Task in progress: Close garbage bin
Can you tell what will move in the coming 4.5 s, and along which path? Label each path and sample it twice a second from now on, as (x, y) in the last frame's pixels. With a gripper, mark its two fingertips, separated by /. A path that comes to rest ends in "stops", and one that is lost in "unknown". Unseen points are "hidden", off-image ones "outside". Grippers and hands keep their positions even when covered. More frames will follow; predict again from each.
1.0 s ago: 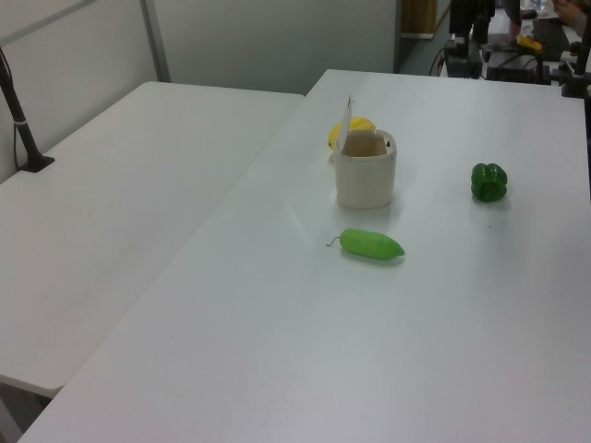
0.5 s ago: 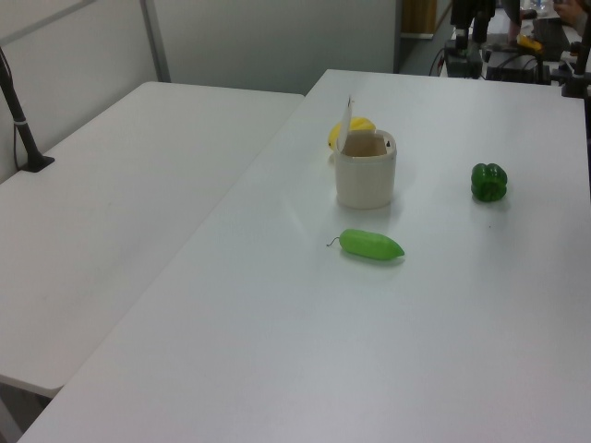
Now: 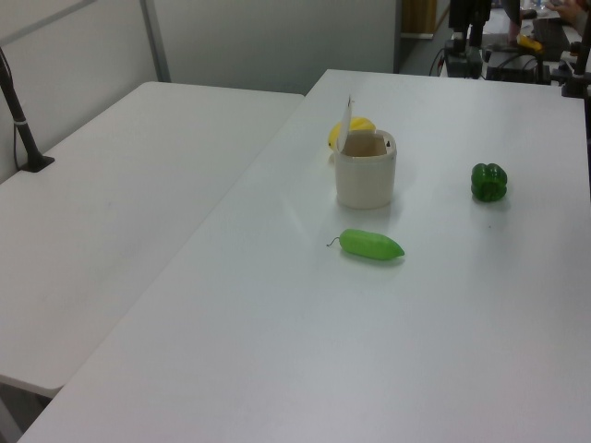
white bin lid: (345, 125) (345, 125) (345, 125) (345, 125) (347, 125) (357, 131) (364, 142) stops
gripper: (475, 47)/(459, 53) (466, 56)/(464, 57) (411, 75)/(411, 75) (339, 77)/(339, 77) (338, 105)/(338, 105) (366, 117)/(366, 117) (378, 143)/(378, 143) (377, 144)/(377, 144) (387, 101)/(386, 103) (470, 52)/(457, 59)

